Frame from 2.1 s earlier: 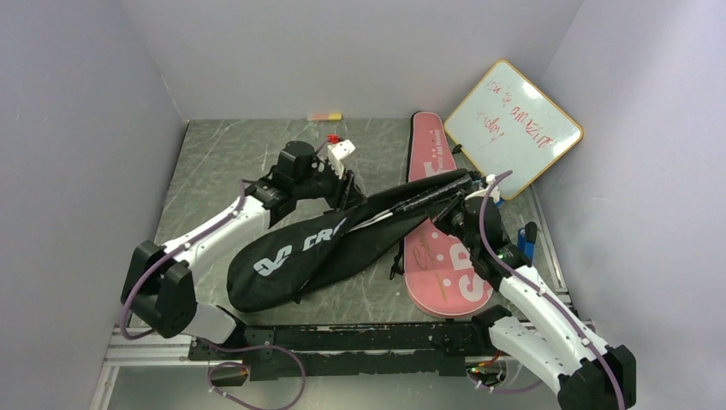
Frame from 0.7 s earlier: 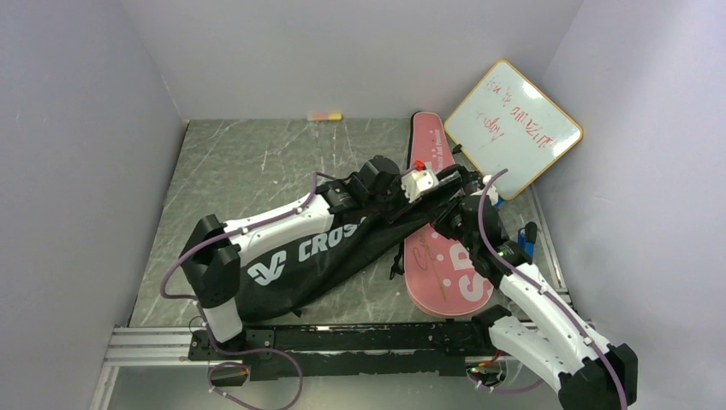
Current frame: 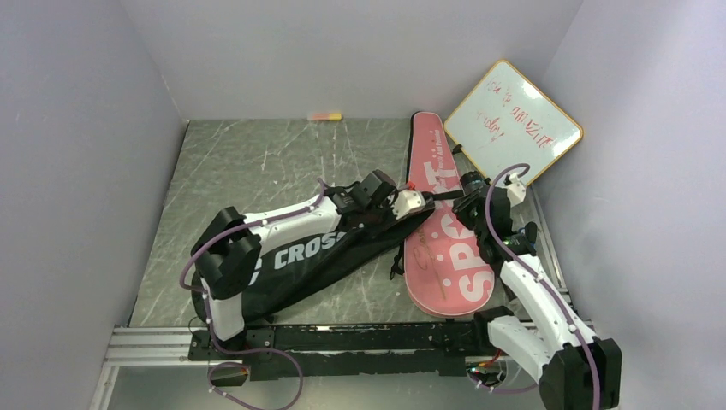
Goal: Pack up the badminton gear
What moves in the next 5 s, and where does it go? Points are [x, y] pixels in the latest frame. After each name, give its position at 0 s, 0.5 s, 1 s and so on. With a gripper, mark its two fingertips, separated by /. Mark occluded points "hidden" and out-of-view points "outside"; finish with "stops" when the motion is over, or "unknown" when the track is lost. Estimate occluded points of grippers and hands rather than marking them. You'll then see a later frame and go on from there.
black Crossway racket bag: [293, 258] [293, 259] [299, 256] [299, 256] [299, 256] [300, 256] [303, 256] [302, 256] [314, 249] [333, 239] [339, 240]
robot's left gripper: [384, 222]/[386, 229] [382, 224]/[385, 230] [383, 219]/[386, 225] [382, 218]/[384, 224] [382, 217]/[385, 223] [383, 217]/[386, 223] [386, 217]/[388, 223] [377, 212]/[388, 235] [387, 208]/[398, 233] [348, 196]/[367, 217] [312, 240]/[326, 246]
robot's right gripper: [456, 201]/[461, 205] [444, 199]/[450, 204] [435, 204]/[442, 209] [435, 203]/[443, 209] [429, 204]/[436, 209] [429, 203]/[433, 206] [435, 206]/[435, 206] [436, 208]/[436, 208] [437, 198]/[438, 199] [460, 166]/[475, 190] [392, 216]/[408, 223]

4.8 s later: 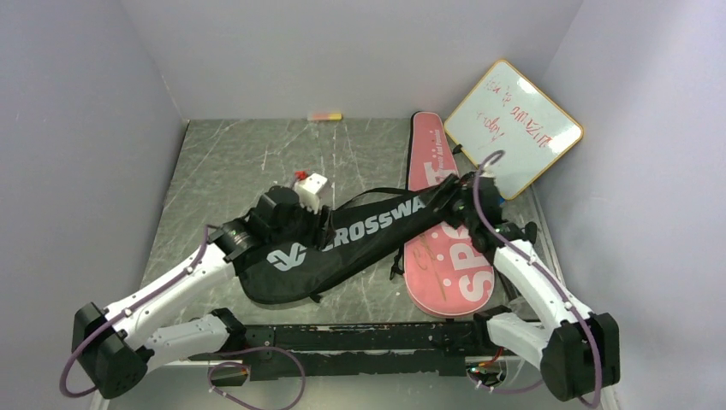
robot's left gripper: [320, 225]/[336, 234] [300, 259]/[308, 259] [291, 273]/[295, 272] [293, 277]/[301, 275] [298, 283]/[306, 281] [297, 283]/[309, 279] [294, 285]/[310, 272] [292, 300]/[307, 282] [292, 301]/[302, 289] [283, 291]/[287, 286] [269, 268]/[276, 262]
robot's right gripper: [421, 197]/[436, 208] [358, 269]/[366, 268] [336, 296]/[340, 294] [321, 296]/[322, 296] [315, 299]/[317, 298] [309, 300]/[313, 298] [318, 295]/[318, 295] [320, 292]/[320, 292] [331, 287]/[332, 287] [365, 263]/[365, 263] [409, 234]/[409, 234]

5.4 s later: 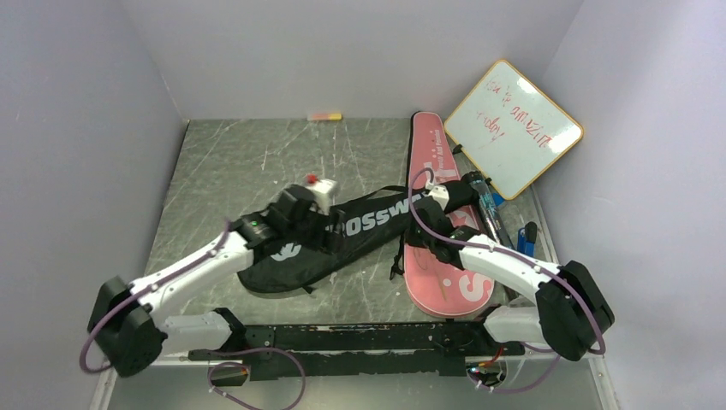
black Crossway racket bag: [336, 237] [336, 237] [331, 237] [317, 237] [300, 223] [276, 192] [273, 195] [287, 204] [302, 213] [314, 221] [314, 221]
robot's left gripper: [324, 236]/[345, 245] [354, 239]/[371, 260] [358, 247]/[358, 247] [335, 240]/[335, 240] [310, 214]/[310, 214] [281, 174]/[281, 174] [283, 163]/[283, 163] [338, 182]/[349, 182] [315, 165]/[342, 170] [272, 188]/[303, 193] [251, 199]/[281, 200]
robot's right gripper: [408, 232]/[408, 232] [408, 231]/[409, 231] [414, 225]/[414, 225] [448, 204]/[448, 204] [452, 194]/[459, 199] [445, 177]/[458, 184] [442, 179]/[455, 186] [437, 185]/[449, 192] [448, 182]/[471, 194] [448, 188]/[476, 196] [447, 205]/[477, 207]

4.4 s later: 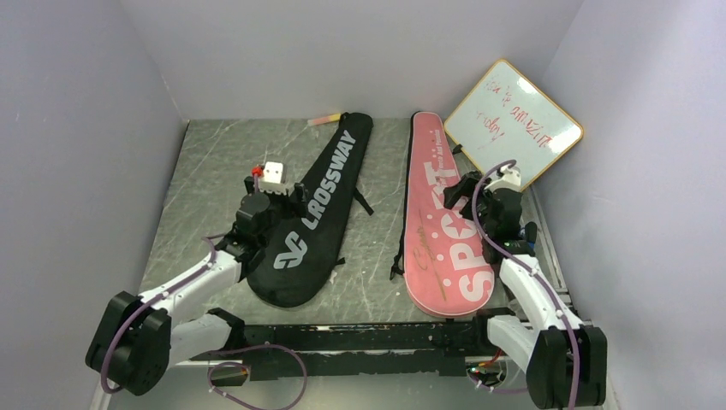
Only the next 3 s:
robot's left gripper: [275, 186]/[306, 191] [250, 200]/[281, 201] [248, 195]/[278, 197] [246, 208]/[276, 211] [247, 201]/[277, 203] stops
robot's right gripper: [447, 189]/[474, 198] [447, 205]/[477, 207] [440, 205]/[469, 205] stops

